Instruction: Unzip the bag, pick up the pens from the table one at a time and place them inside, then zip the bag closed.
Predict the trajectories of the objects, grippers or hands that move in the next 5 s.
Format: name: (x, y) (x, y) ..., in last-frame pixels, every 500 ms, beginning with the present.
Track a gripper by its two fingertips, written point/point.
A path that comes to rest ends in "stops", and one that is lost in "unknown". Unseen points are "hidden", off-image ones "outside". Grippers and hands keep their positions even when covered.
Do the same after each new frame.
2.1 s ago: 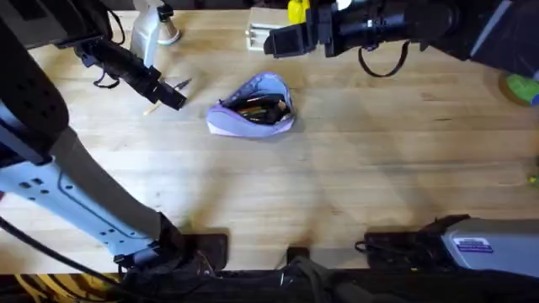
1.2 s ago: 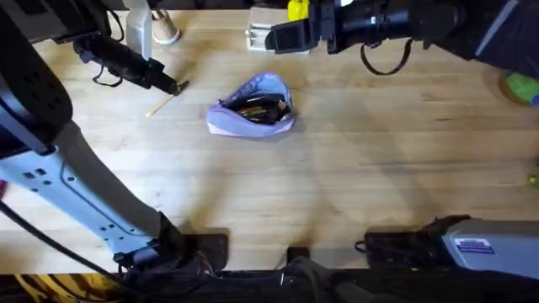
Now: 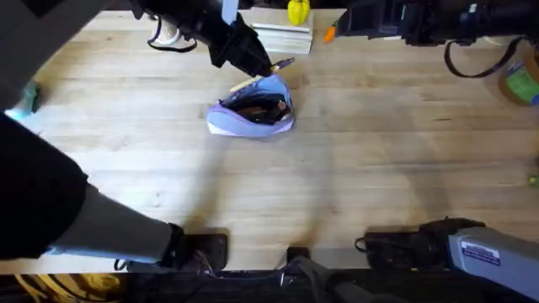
tan pen with dark cap: (262, 75) (261, 95) (261, 111) (261, 111) (260, 110) stops
robot's left gripper: (273, 66)/(273, 66) (284, 88)/(284, 88) (264, 112)/(264, 112) (257, 103)/(268, 124) (256, 104)/(266, 124) (214, 78)/(222, 104) (188, 76)/(192, 107) (200, 96)/(198, 125) (205, 105)/(202, 130) (195, 105)/(194, 129) (195, 104)/(194, 128)
robot's right gripper: (339, 27)/(371, 32) (326, 74)/(353, 62) (321, 96)/(346, 69) (322, 96)/(349, 68) (323, 96)/(349, 68) (323, 96)/(349, 68) (301, 68)/(328, 50) (250, 76)/(279, 75) (200, 71)/(235, 62) (201, 93)/(232, 85) (205, 109)/(233, 98)

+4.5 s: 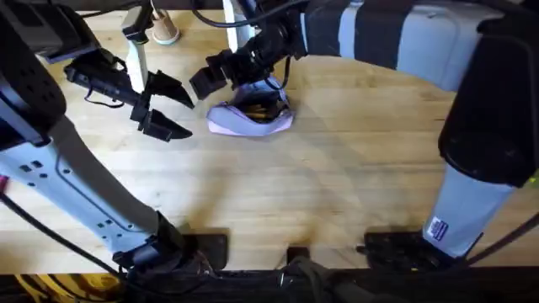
robot's left gripper: (195, 105)/(194, 129) (195, 104)/(194, 128) (195, 103)/(195, 127) (196, 102)/(195, 127) (196, 102)/(196, 126) (196, 102)/(196, 126) (198, 97)/(198, 121) (218, 82)/(219, 107) (224, 101)/(224, 106) (225, 102)/(225, 102) (226, 100)/(226, 100)
robot's right gripper: (201, 93)/(232, 85) (205, 109)/(233, 98) (198, 119)/(225, 107) (193, 116)/(220, 105) (203, 112)/(216, 107) (212, 107)/(212, 107) (206, 96)/(206, 96) (207, 91)/(207, 91) (208, 91)/(208, 91) (231, 84)/(231, 84) (259, 77)/(259, 77)

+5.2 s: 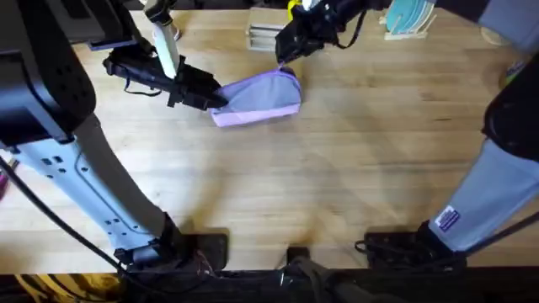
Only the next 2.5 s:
robot's left gripper: (227, 98)/(227, 98) (229, 96)/(229, 96) (232, 97)/(232, 97) (227, 98)/(227, 98) (225, 88)/(224, 114) (207, 68)/(210, 99)
robot's right gripper: (282, 58)/(282, 58) (305, 60)/(305, 60) (318, 85)/(318, 85) (343, 15)/(383, 24) outside (397, 17)/(454, 1)

